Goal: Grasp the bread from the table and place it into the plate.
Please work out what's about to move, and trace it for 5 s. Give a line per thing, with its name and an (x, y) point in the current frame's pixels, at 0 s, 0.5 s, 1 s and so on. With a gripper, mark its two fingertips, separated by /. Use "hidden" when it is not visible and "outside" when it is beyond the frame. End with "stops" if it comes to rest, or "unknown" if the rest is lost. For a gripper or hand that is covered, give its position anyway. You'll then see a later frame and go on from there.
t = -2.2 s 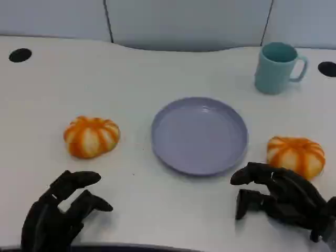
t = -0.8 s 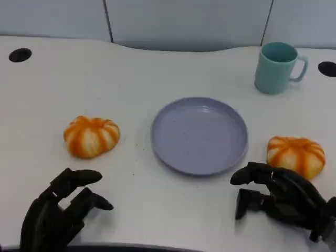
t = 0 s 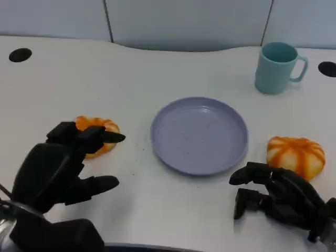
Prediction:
orange striped bread roll: (91, 137) (91, 137) (91, 137) (91, 137) (91, 137) (92, 137) (93, 139) (94, 143) (95, 138) (100, 121) (120, 108)
left gripper: (118, 182)/(124, 138) (105, 159)/(117, 99) (89, 155)/(99, 96) (94, 160)/(99, 107) (99, 165)/(100, 118) (103, 168)/(101, 125) (104, 165)/(104, 127) (100, 161)/(104, 131) (99, 157)/(104, 128) (101, 142)/(108, 114) (119, 131)/(127, 102)
right gripper: (236, 218)/(230, 182) (235, 218)/(229, 183) (235, 218)/(229, 183) (234, 217)/(229, 181) (234, 216)/(229, 180) (234, 216)/(229, 179) (235, 218)/(231, 182) (236, 220)/(236, 184) (236, 219)/(239, 183) (236, 218)/(238, 182) (235, 218)/(236, 182)

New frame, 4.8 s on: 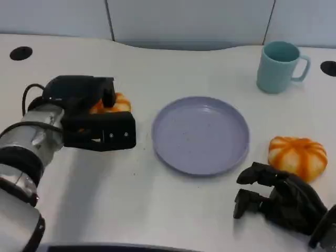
orange striped bread roll: (103, 111) (147, 104) (183, 109) (202, 119) (204, 130) (205, 144) (205, 149) stops
left gripper: (103, 134)/(110, 106) (142, 126)/(153, 97) (175, 130)/(189, 103) (192, 140)/(208, 114) (191, 148)/(210, 120) (188, 154)/(209, 120) (189, 141)/(206, 104) (181, 122)/(189, 81) (155, 137)/(160, 94) (136, 171)/(140, 128) (129, 187)/(128, 148)
right gripper: (236, 218)/(237, 182) (233, 218)/(234, 182) (231, 219)/(231, 183) (230, 219)/(229, 183) (229, 220)/(228, 183) (229, 220)/(228, 184) (229, 220)/(228, 184) (229, 219)/(228, 182) (230, 218)/(230, 182) stops

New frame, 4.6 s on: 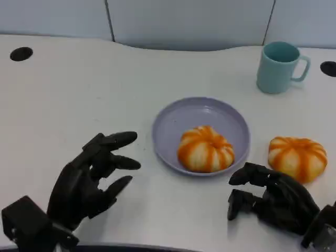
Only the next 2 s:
left gripper: (132, 177)/(136, 135) (128, 190)/(126, 151) (124, 202)/(116, 167) (122, 207)/(111, 173) (121, 206)/(111, 172)

